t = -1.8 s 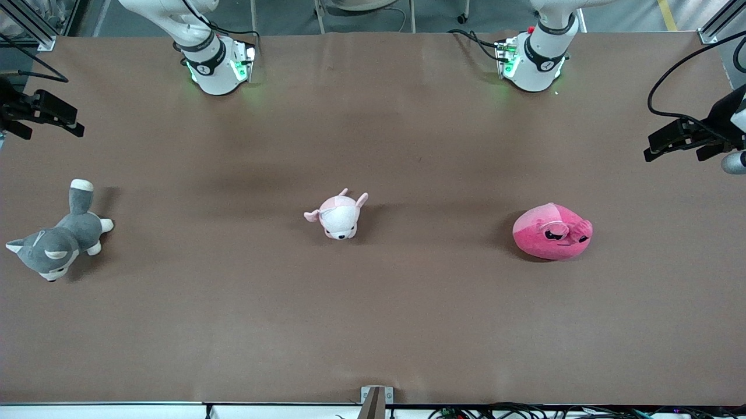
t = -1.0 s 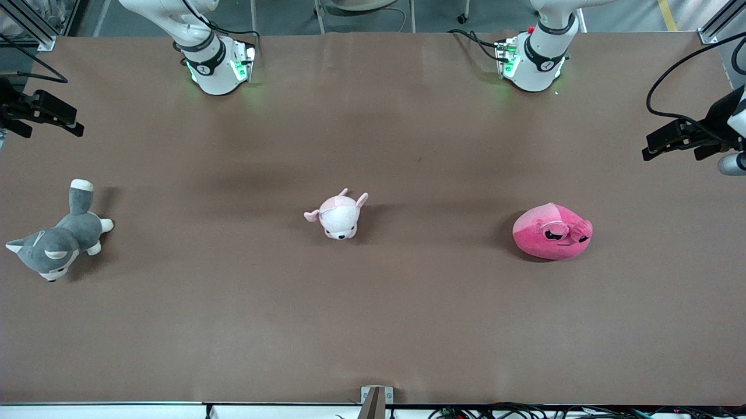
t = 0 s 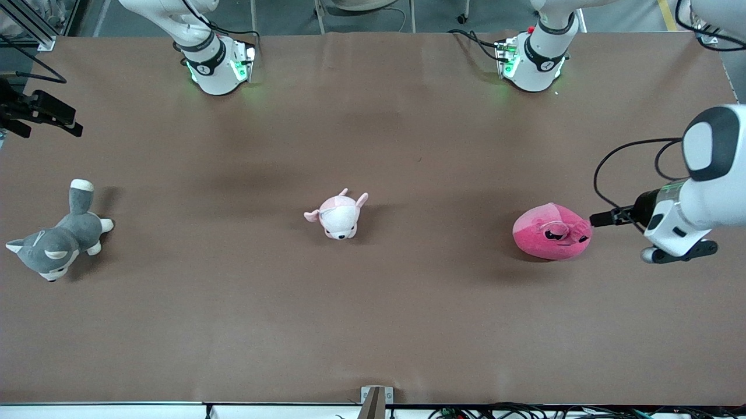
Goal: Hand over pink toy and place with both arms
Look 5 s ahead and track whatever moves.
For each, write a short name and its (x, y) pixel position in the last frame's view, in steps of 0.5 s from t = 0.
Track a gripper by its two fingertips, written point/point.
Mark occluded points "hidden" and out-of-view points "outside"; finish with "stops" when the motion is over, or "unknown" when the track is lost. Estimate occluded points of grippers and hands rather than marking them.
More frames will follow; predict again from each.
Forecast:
bright pink round plush toy: (552, 232) (552, 232) (552, 232) (554, 236) (536, 228) (473, 185) (394, 143) (335, 135) (306, 140) stops
robot's left gripper: (593, 222)/(628, 216) (572, 236)/(604, 227) (572, 232)/(593, 226) (578, 232)/(582, 231) (563, 213)/(567, 211) (483, 164)/(488, 162) (402, 112)/(407, 111) (332, 106)/(337, 105) (308, 118)/(313, 117) stops
robot's right gripper: (30, 133)/(79, 132) (30, 133)/(79, 132) (30, 133)/(79, 132) (30, 133)/(79, 132) (30, 133)/(78, 132) (23, 150)/(70, 151) (55, 185)/(96, 190) (132, 159)/(158, 186) (212, 119)/(229, 156) (265, 115)/(277, 152) (279, 117)/(288, 143)

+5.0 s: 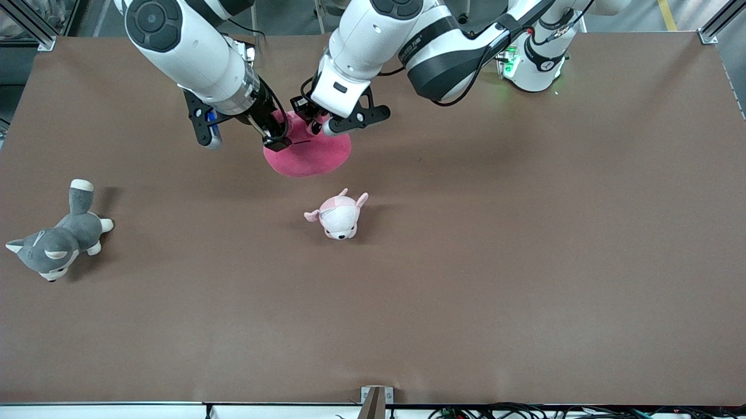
bright pink round plush toy: (307, 145) (307, 145) (295, 152) (250, 185) (211, 212) (197, 223) stops
robot's left gripper: (307, 120)/(312, 119) (308, 122)/(312, 121) (305, 122)/(315, 120) (317, 132)/(355, 124) (461, 144)/(505, 137) (565, 155)/(610, 151) (626, 149)/(674, 148) (630, 137)/(681, 137) (647, 136)/(698, 134) (649, 136)/(700, 134) (666, 147)/(717, 145)
robot's right gripper: (278, 116)/(288, 144) (283, 126)/(286, 134) (281, 130)/(283, 134) (228, 169)/(229, 173) (184, 204)/(185, 208) (172, 209)/(178, 221) (128, 220)/(156, 229) (76, 225)/(116, 224) (65, 209)/(108, 207) (59, 182)/(105, 180) (45, 175)/(95, 172)

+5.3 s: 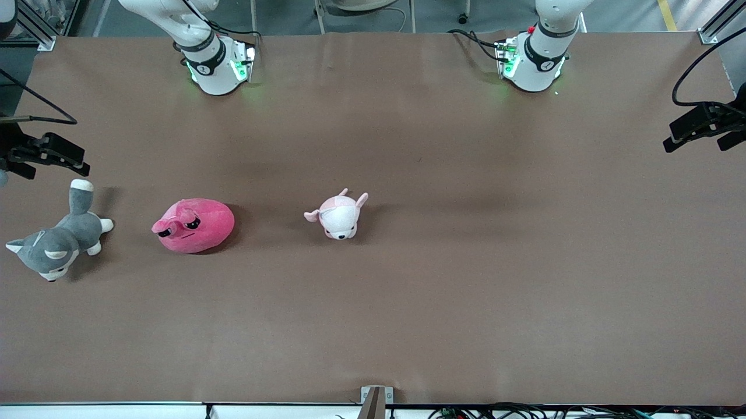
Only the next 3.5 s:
robot's right gripper: (35, 174)/(86, 172) (46, 159)/(95, 156) (46, 141)/(95, 139) (47, 129)/(95, 127) (45, 131)/(93, 128) (40, 130)/(89, 127) stops

